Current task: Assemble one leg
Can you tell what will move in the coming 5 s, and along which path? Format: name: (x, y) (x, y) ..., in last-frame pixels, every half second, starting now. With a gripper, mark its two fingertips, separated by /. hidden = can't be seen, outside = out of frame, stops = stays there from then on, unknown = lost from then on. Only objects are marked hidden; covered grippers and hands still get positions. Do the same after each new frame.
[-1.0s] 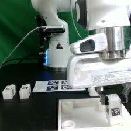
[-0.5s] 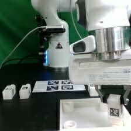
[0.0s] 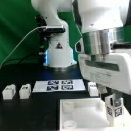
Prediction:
robot gripper: (105, 99)/(116, 104) (103, 101)/(123, 104) (101, 104)/(130, 103) (102, 106)/(130, 104) (105, 107)/(130, 104) (109, 105)/(124, 107) (113, 105)/(123, 110) (116, 106)/(122, 112) (111, 107)/(125, 109) (107, 108)/(128, 107) (104, 109)/(130, 106)

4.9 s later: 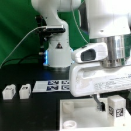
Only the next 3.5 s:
robot gripper: (103, 110)/(130, 105) (105, 108)/(125, 108) (106, 107)/(120, 111) (107, 106)/(116, 113) (108, 105)/(112, 116) (110, 103)/(113, 112) (113, 101)/(116, 107) (113, 101)/(116, 107)

